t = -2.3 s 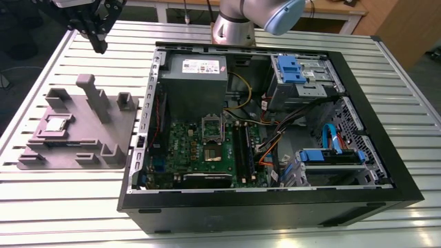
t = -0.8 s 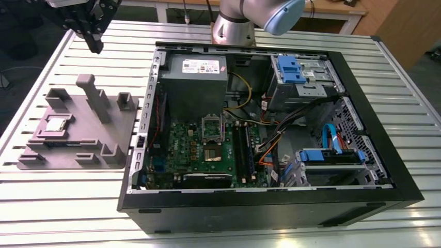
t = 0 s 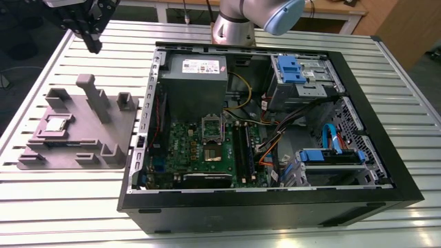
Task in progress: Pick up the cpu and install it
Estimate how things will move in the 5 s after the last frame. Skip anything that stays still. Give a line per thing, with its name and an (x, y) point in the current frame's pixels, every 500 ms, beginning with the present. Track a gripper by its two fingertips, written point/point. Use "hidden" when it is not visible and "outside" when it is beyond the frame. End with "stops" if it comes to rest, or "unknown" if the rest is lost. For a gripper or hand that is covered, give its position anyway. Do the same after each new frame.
gripper: (98, 55)/(98, 55) (97, 55)/(97, 55) (96, 55)/(96, 55) (95, 55)/(95, 55) (94, 55)/(94, 55) (93, 55)/(93, 55) (91, 55)/(91, 55) stops

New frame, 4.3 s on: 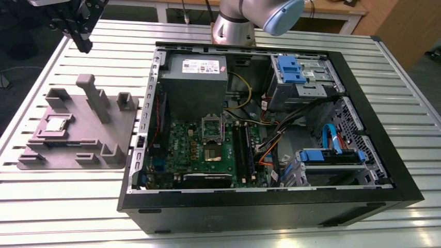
gripper: (88, 55)/(88, 55) (88, 55)/(88, 55) (88, 55)/(87, 55) (85, 55)/(85, 55) (77, 55)/(77, 55) (76, 55)/(76, 55) (75, 55)/(75, 55) (74, 55)/(74, 55) stops

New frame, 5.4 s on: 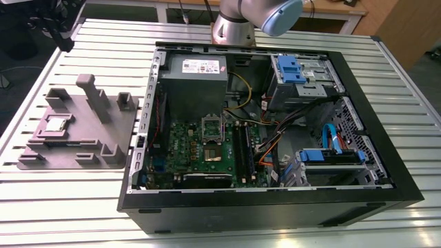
gripper: (70, 55)/(70, 55) (69, 55)/(69, 55) (69, 55)/(69, 55) (68, 55)/(68, 55) (64, 55)/(64, 55) (52, 55)/(52, 55) (45, 55)/(45, 55) (41, 55)/(41, 55) (37, 55)/(37, 55) (33, 55)/(33, 55) (29, 55)/(29, 55)

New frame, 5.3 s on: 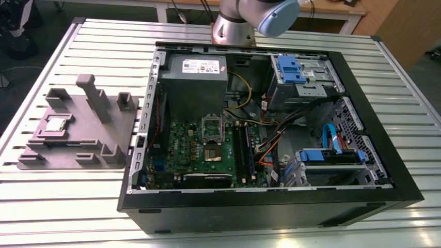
gripper: (26, 55)/(26, 55) (20, 55)/(20, 55) (16, 55)/(16, 55) (15, 55)/(15, 55) (15, 55)/(15, 55) (16, 55)/(14, 55) (22, 55)/(9, 55) (26, 55)/(3, 54) stops

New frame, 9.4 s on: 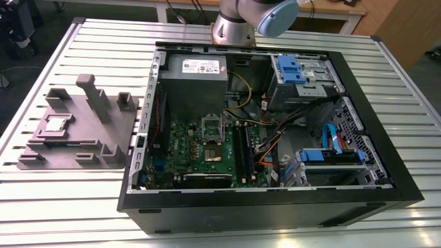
gripper: (32, 65)/(6, 64) (32, 65)/(6, 64) (33, 64)/(4, 63) (35, 64)/(2, 63) (35, 64)/(2, 63) (35, 64)/(2, 64) (35, 65)/(2, 64) (35, 66)/(2, 65) (35, 67)/(2, 66) (35, 71)/(2, 70) (36, 72)/(2, 72)

